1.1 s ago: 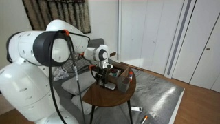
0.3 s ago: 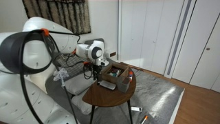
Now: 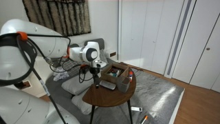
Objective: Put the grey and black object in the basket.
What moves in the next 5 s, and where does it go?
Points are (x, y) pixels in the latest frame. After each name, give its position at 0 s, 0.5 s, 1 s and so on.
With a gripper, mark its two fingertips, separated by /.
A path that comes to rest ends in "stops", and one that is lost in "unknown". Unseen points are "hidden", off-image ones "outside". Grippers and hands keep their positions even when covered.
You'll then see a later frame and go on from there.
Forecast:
grey and black flat case: (108, 85) (108, 85) (108, 85) (108, 85) (108, 85) (108, 85) (108, 85) (108, 85) (108, 85) (109, 85) (111, 81)
gripper: (98, 88)/(96, 83) (98, 89)/(98, 84) (98, 89)/(102, 83) (99, 90)/(103, 84) (102, 85)/(106, 78) (105, 81)/(108, 76) (102, 83)/(105, 77) (101, 85)/(105, 79) (100, 87)/(105, 81) (103, 87)/(106, 82) (102, 84)/(106, 80)

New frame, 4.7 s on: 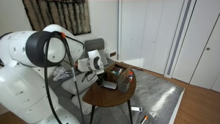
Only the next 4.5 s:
grey and black flat case: (109, 85) (112, 79) (116, 73) (118, 70) (120, 70) (122, 70) hidden hidden hidden hidden
gripper: (103, 87)/(106, 82) (101, 80)/(105, 76) (102, 71)/(105, 65) (112, 73)/(114, 66) (112, 71)/(116, 64) (112, 66)/(118, 60) (110, 66)/(116, 61) (111, 67)/(117, 63) (113, 71)/(119, 67) (113, 73)/(121, 69)

